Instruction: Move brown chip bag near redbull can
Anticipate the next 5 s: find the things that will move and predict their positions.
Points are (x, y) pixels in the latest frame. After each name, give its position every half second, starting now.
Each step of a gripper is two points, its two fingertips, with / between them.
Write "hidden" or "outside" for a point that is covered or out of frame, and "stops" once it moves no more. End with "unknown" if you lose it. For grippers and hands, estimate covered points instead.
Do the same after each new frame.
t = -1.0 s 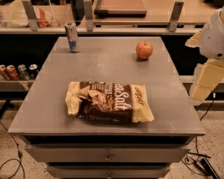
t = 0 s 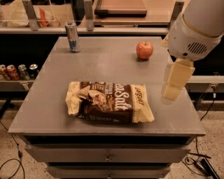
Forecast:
brown chip bag: (109, 102) (109, 102) (109, 102) (109, 102) (109, 102) (109, 102) (108, 101) (108, 95) (104, 84) (99, 81) (83, 71)
robot gripper with yellow fingers: (167, 102)/(162, 44) (143, 110)/(141, 51) (118, 117)/(119, 57) (101, 121)/(104, 65) (91, 121)/(96, 71) (88, 114)/(92, 87) (89, 111)/(91, 98) (94, 98)/(95, 93) (100, 78)/(101, 74) (96, 75)/(96, 71) (81, 65)/(82, 62)

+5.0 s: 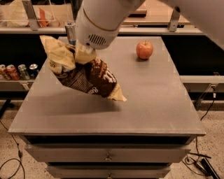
brown chip bag: (83, 71) (65, 55) (55, 45) (54, 39) (67, 37) (77, 38) (83, 44) (90, 50) (90, 57) (87, 61) (82, 65)
robot gripper with yellow fingers: (81, 65)/(82, 62) (63, 49)/(65, 45) (52, 38)/(54, 34) (50, 31)/(52, 28) (62, 29)/(63, 27) (71, 31)/(72, 28) (76, 37)/(77, 34) (82, 44)/(82, 41) (79, 53)/(80, 50) (74, 62)/(76, 56) (68, 71)/(71, 58)

